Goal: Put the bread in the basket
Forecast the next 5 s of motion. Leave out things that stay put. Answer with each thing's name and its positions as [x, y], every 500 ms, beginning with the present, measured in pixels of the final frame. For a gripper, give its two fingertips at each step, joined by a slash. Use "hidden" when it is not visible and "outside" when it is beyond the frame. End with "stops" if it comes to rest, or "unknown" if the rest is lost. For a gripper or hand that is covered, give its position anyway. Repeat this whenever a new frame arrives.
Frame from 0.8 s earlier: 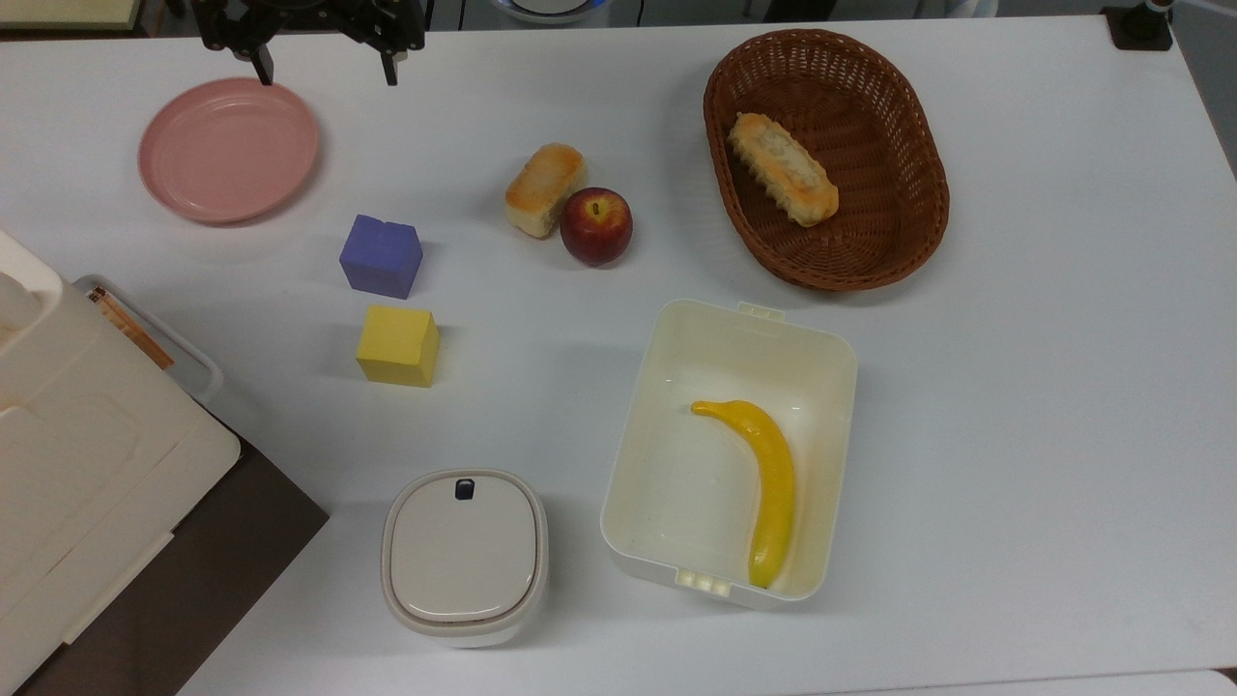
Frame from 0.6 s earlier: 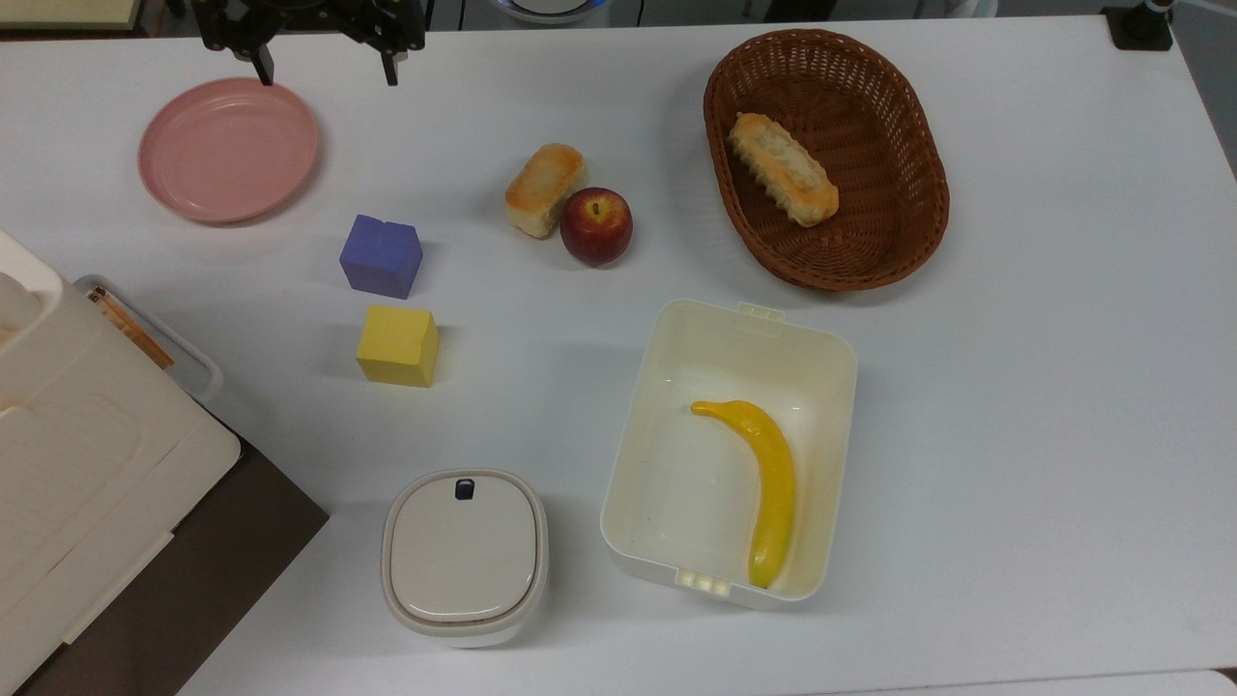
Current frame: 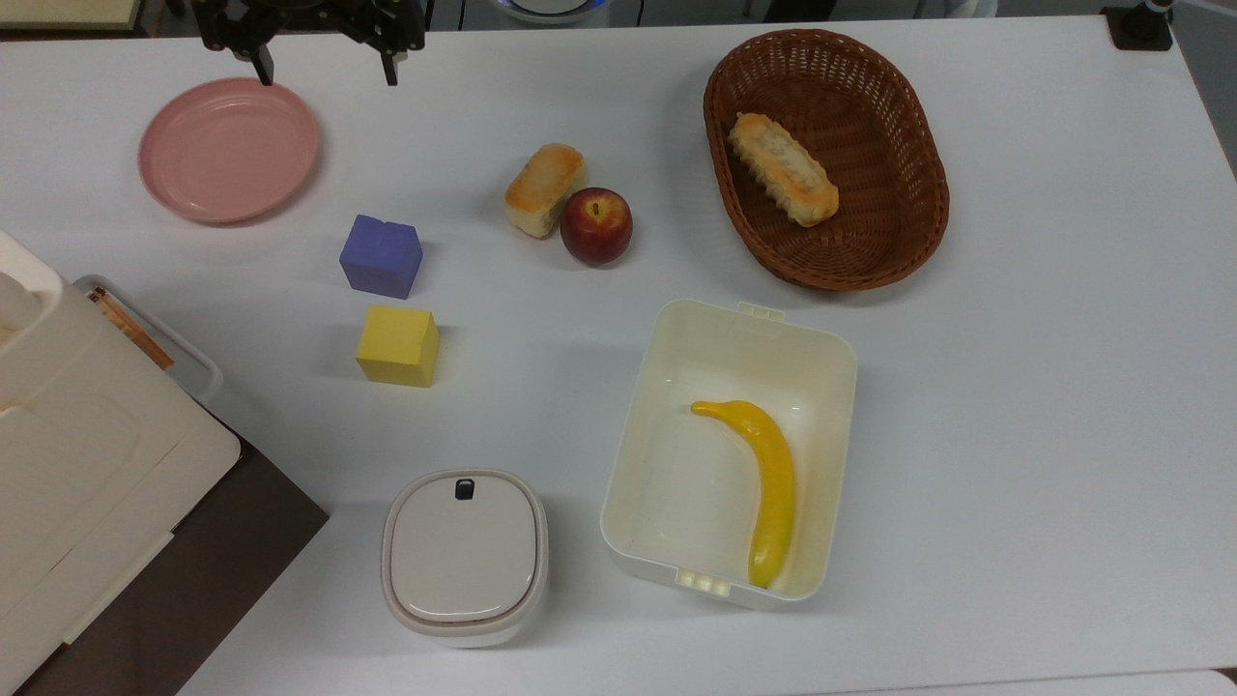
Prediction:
black two-finger gripper: [267, 83]/[392, 83] [265, 83]/[390, 83] [263, 83]/[389, 83] [263, 83]/[389, 83] [265, 84]/[391, 84] [271, 86]/[396, 85] [313, 105]/[435, 95] [421, 115]/[531, 112] [480, 153]/[582, 169] [503, 185]/[589, 209] [511, 187]/[576, 210]

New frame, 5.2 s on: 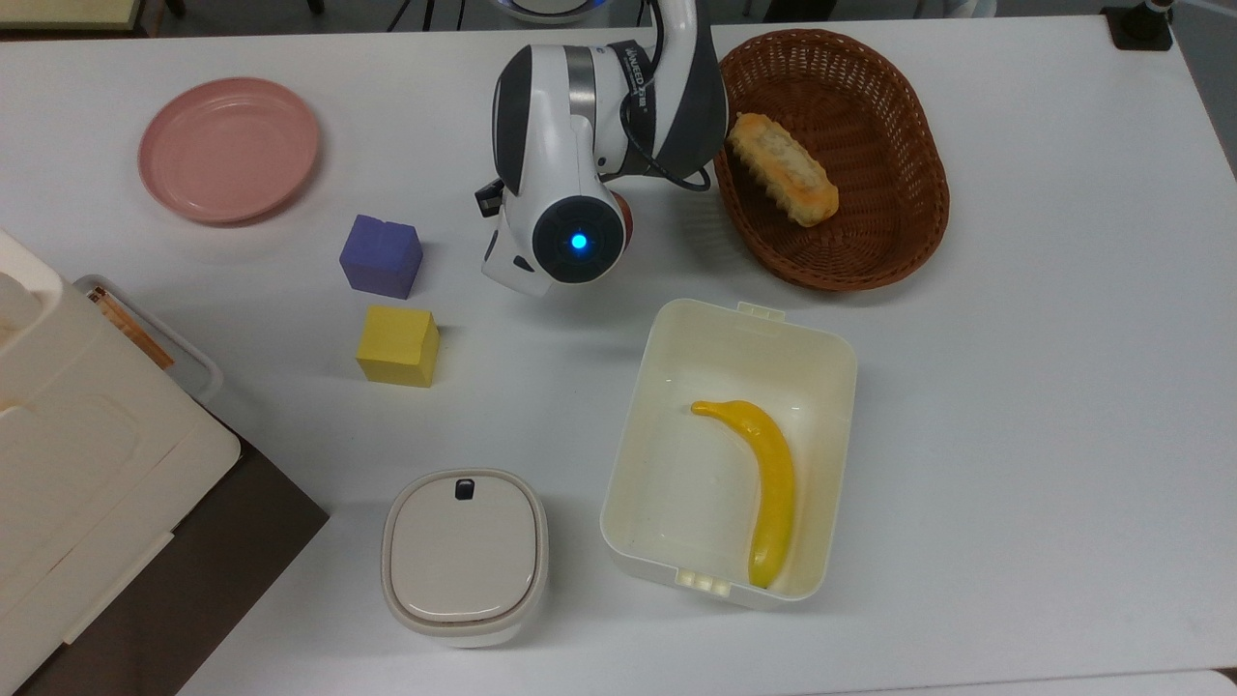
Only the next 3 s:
small golden bread roll: hidden hidden hidden [768, 140] [823, 221] [843, 240] [843, 240]
black two-finger gripper: [512, 186]/[568, 207] [489, 165]/[545, 185] [558, 127]/[614, 147] [746, 120]/[801, 147] [693, 114]/[793, 131] [493, 116]/[606, 111] [354, 126]/[472, 120]

